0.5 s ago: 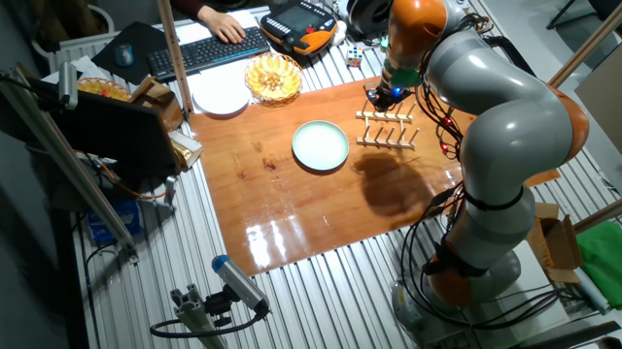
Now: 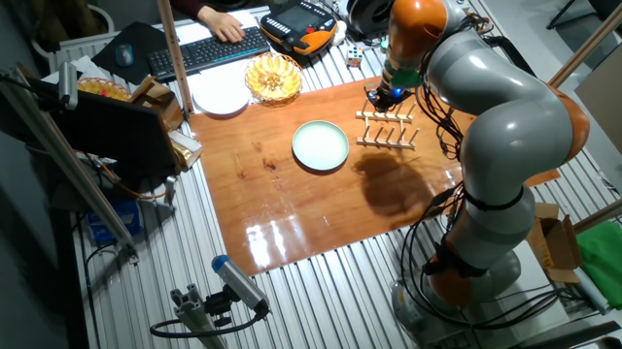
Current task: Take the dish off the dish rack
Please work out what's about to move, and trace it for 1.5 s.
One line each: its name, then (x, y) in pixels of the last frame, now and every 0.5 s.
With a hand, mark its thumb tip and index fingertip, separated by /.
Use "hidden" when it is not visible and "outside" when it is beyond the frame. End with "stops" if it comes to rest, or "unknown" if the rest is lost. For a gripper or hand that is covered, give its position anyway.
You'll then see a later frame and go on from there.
human hand: (244, 35)/(240, 41) (224, 41)/(223, 48) (228, 42)/(224, 49) (229, 43)/(225, 49)

